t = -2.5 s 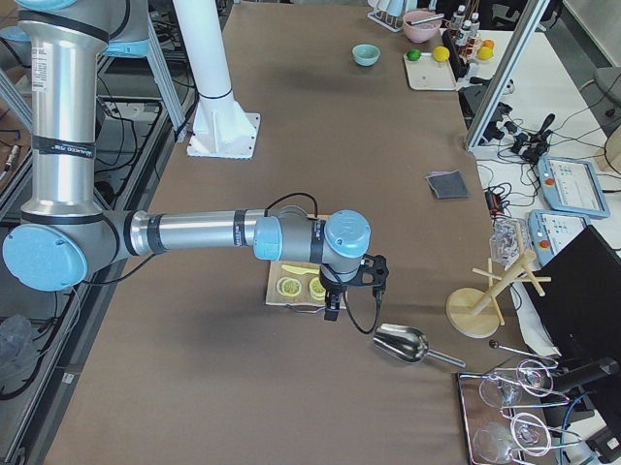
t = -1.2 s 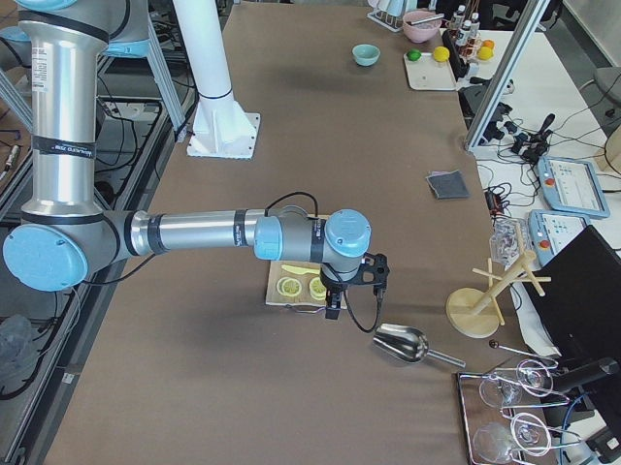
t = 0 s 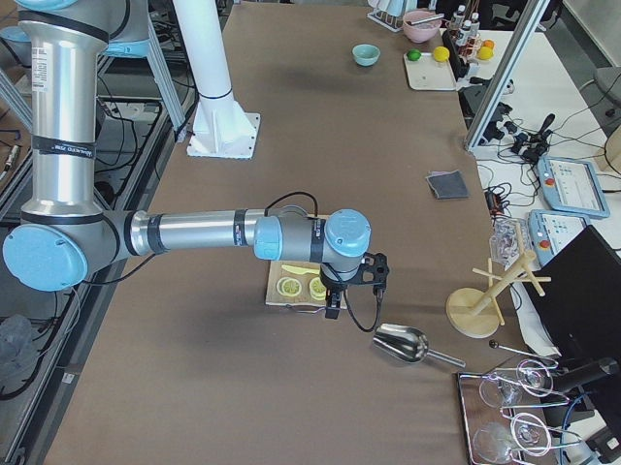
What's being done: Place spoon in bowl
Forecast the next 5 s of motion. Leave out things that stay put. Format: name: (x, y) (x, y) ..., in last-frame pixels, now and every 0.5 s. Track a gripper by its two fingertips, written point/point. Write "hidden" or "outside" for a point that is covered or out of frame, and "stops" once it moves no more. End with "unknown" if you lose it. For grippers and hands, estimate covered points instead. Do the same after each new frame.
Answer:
light green bowl: (366, 54) (366, 54) (366, 54) (366, 54) (366, 54) (366, 54) (366, 54) (366, 54) (368, 54) (377, 54) (372, 70)
robot's left gripper: outside outside outside outside/(354, 6) (365, 11)/(359, 19) (373, 33)/(369, 41) (371, 43)/(368, 51) (368, 46)/(365, 54) (366, 54)/(365, 55) (371, 53)/(371, 53) (378, 68)/(378, 68)
robot's right gripper: (333, 277)/(330, 311) (334, 277)/(331, 311) (334, 277)/(331, 311) (334, 277)/(331, 310) (333, 277)/(331, 310) (333, 278)/(331, 311) (334, 277)/(331, 311) (334, 277)/(331, 311) (335, 276)/(332, 310) (337, 272)/(335, 306) (345, 255)/(345, 288)

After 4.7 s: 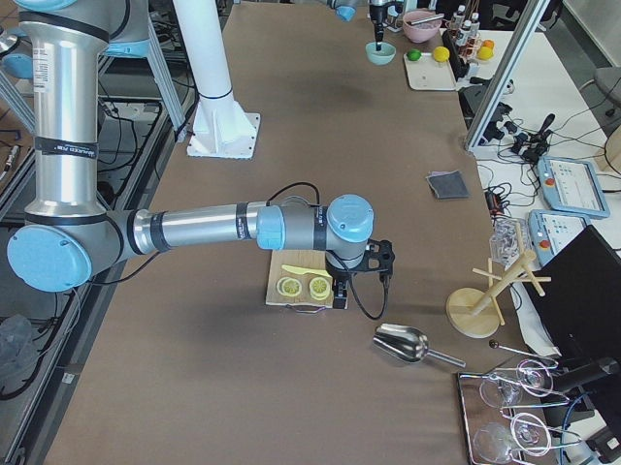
light green bowl: (380, 53) (367, 81) (354, 109) (346, 124) (344, 129) (342, 133) hidden hidden (342, 133) stops
robot's left gripper: (377, 53)/(377, 54) (374, 82)/(374, 82) (353, 111)/(353, 111) (340, 125)/(340, 125) (340, 127)/(340, 128) (348, 107)/(350, 112) (365, 70)/(366, 75) (366, 64)/(368, 69) stops
robot's right gripper: (339, 267)/(338, 300) (348, 254)/(349, 287) (350, 257)/(353, 289) (346, 255)/(348, 287) (345, 247)/(346, 280) (347, 237)/(348, 269) (339, 203)/(338, 231) (331, 205)/(332, 228) (330, 207)/(332, 230) (326, 206)/(326, 228) (322, 212)/(322, 234)

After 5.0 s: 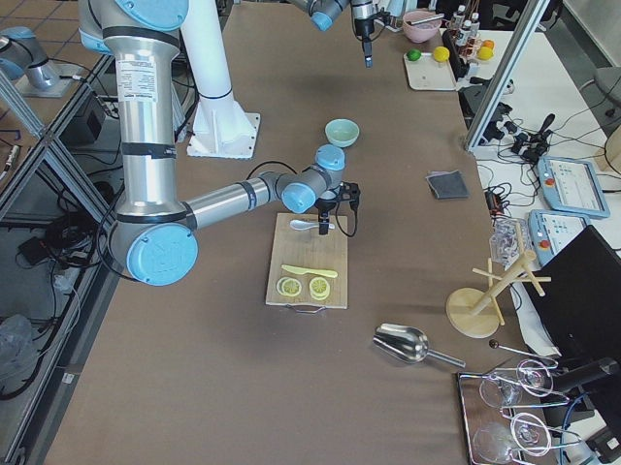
white spoon: (310, 225) (310, 225) (311, 223) (317, 203) (322, 182) (336, 156) (350, 128) (355, 121) (353, 125) (351, 130) (349, 134)
robot's left gripper: (367, 64)/(368, 69) (367, 64)/(367, 69) (366, 64)/(367, 69) (366, 64)/(367, 69) (365, 63)/(366, 69) (364, 55)/(362, 62) (363, 49)/(360, 55) stops
robot's right gripper: (322, 212)/(322, 233) (320, 215)/(320, 234) (320, 222)/(320, 231) (319, 219)/(319, 223) (329, 185)/(329, 189) (357, 138)/(357, 142) (367, 118)/(366, 122) (363, 120)/(363, 123) (360, 126)/(359, 129) (357, 126)/(356, 130) (361, 115)/(359, 130)

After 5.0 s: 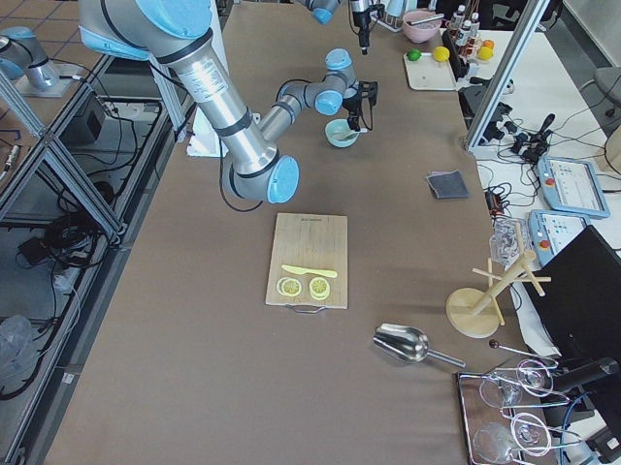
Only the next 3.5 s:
robot's left gripper: (366, 49)/(364, 56) (377, 37)/(375, 45) (376, 31)/(376, 40) (374, 12)/(372, 23) (366, 3)/(364, 12) outside/(363, 2) outside/(358, 1) outside/(357, 1)
robot's right gripper: (361, 117)/(358, 130) (376, 127)/(377, 148) (386, 195)/(390, 221) (376, 253)/(381, 283) (348, 309)/(354, 343) (340, 315)/(344, 350) (342, 302)/(344, 338) (340, 297)/(343, 332)

